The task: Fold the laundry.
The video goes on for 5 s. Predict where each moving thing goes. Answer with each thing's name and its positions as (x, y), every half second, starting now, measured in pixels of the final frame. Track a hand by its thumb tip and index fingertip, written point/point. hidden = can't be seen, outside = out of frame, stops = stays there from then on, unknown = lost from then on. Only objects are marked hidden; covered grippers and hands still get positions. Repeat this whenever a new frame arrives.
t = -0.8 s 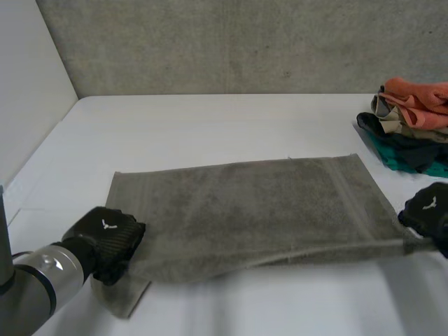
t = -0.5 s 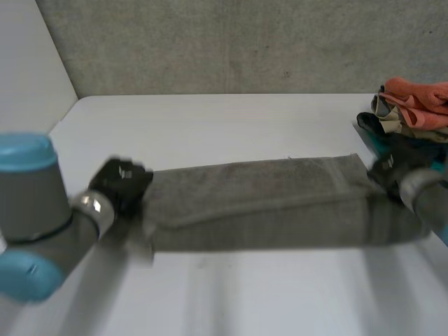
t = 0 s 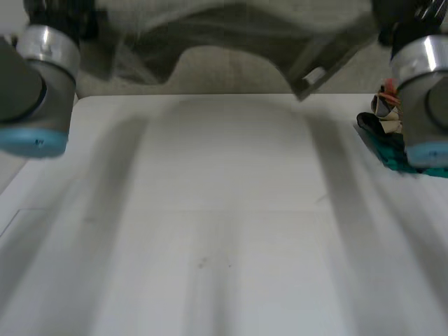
grey towel: (231, 39) (225, 186) (223, 187) (223, 187) (233, 205) (234, 213) (223, 205) (223, 205) (220, 204) (227, 204) (315, 218)
left robot hand: (90, 38)/(102, 18) (126, 221)/(141, 190) (107, 241)/(124, 199) (100, 238)/(115, 199) (95, 251)/(110, 214) (87, 230)/(102, 191) (96, 213)/(102, 154) (113, 225)/(128, 167) (85, 172)/(89, 126) (94, 195)/(101, 140) (102, 186)/(106, 121)
right robot hand: (385, 42)/(377, 18) (352, 217)/(329, 185) (351, 223)/(328, 191) (351, 227)/(328, 195) (378, 237)/(355, 210) (368, 195)/(344, 171) (330, 162)/(309, 119) (347, 217)/(318, 165) (358, 234)/(329, 181) (384, 212)/(368, 183) outside

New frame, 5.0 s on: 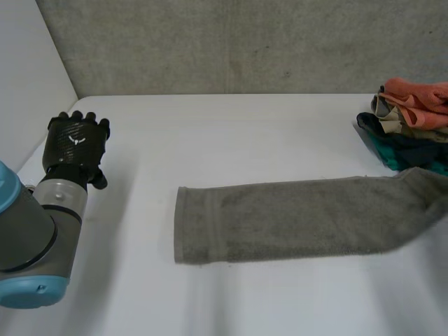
grey towel: (315, 218) (262, 218) (253, 219) (251, 219) (247, 225) (243, 230) (242, 233) (239, 233) (301, 163) (381, 76) (428, 24)
left robot hand: (102, 186)/(106, 121) (134, 174)/(142, 102) (217, 206)/(232, 140) (200, 216)/(205, 161) (209, 212)/(217, 148) (218, 207)/(229, 135) (220, 252)/(224, 186) (210, 224)/(224, 152) (220, 210)/(242, 131) (235, 205)/(265, 118) (244, 202)/(279, 111)
right robot hand: outside (232, 273)/(171, 225) (303, 244)/(277, 185) (320, 247)/(301, 205) (295, 232)/(275, 177) (270, 216)/(250, 149) (288, 228)/(261, 169) (274, 275)/(232, 218) outside outside outside

